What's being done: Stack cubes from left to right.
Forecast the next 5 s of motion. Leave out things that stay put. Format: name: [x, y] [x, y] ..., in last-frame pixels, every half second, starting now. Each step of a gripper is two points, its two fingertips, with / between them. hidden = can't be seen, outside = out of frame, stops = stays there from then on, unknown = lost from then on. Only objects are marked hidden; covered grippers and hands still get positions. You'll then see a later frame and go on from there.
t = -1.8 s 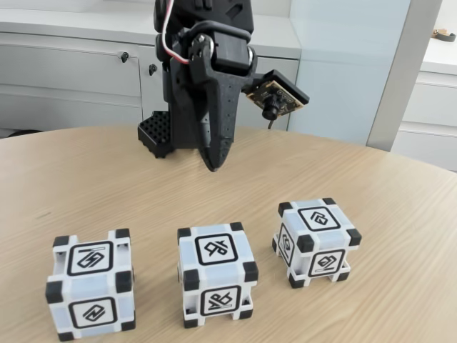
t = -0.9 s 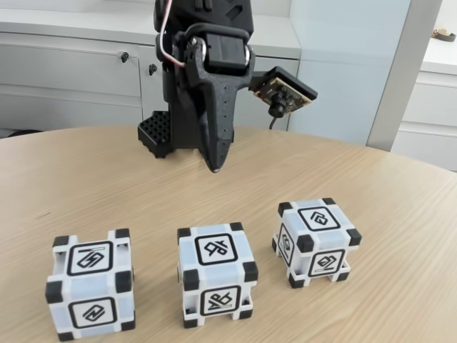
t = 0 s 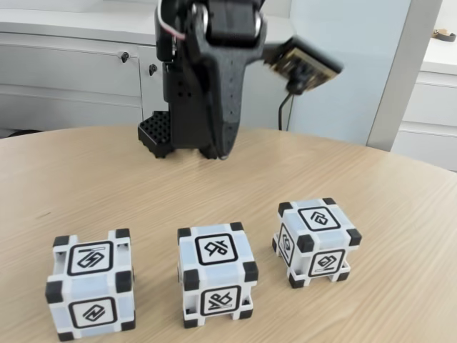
white cube with black corners and looped symbol: [316, 242] [316, 242] [316, 242] [316, 242] [316, 242] [316, 242] [316, 242] [320, 241] [346, 225] [297, 187] [218, 166]
black robot gripper: [220, 156]/[224, 159] [225, 217]/[226, 221] [300, 217]/[305, 223] [309, 205]/[351, 239] [309, 203]/[361, 245] [298, 202]/[350, 251] [284, 207]/[331, 268] [283, 221]/[322, 281] [309, 208]/[353, 252] [252, 173]/[290, 202] [184, 155]/[196, 177]

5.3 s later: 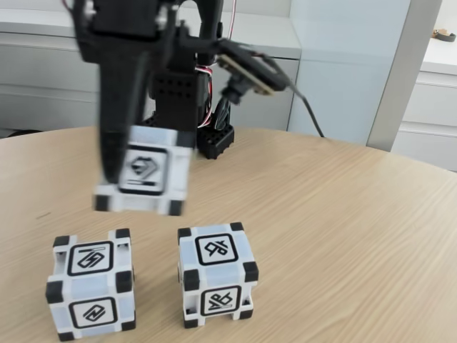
white cube with black corners and looped symbol: [144, 170] [96, 164] [89, 181] [80, 194] [77, 211] [78, 220] [79, 221] [76, 230] [74, 242] stops
black robot gripper: [134, 159]/[111, 182] [89, 152]/[54, 174] [86, 164]/[41, 195] [80, 173]/[28, 212] [78, 185]/[22, 234] [77, 193]/[25, 245] [74, 194]/[27, 248] [67, 187]/[16, 228] [77, 171]/[29, 183] [166, 149]/[172, 128] [235, 169]/[274, 206]

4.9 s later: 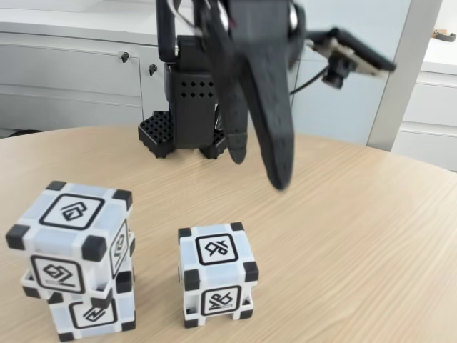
white cube with black corners and crossed symbol: [217, 274] [216, 272] [210, 260] [211, 239] [218, 212] [218, 119] [136, 57] [74, 70] [64, 120] [65, 134] [67, 143]
black robot gripper: [239, 163]/[281, 189] [220, 195]/[245, 263] [201, 223]/[206, 289] [196, 220]/[193, 276] [200, 196]/[199, 237] [193, 121]/[198, 129] [129, 52]/[102, 21] [76, 62]/[23, 47] [67, 111]/[13, 124] [68, 122]/[17, 141] [69, 127]/[17, 149]

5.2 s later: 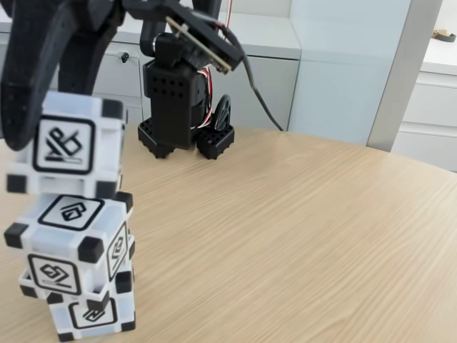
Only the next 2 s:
white cube with black corners and crossed symbol: [69, 145] [89, 157] [92, 159] stops
black robot gripper: [69, 128]/[16, 150] [69, 128]/[8, 145] [66, 116]/[1, 104] outside [231, 114]/[238, 120]

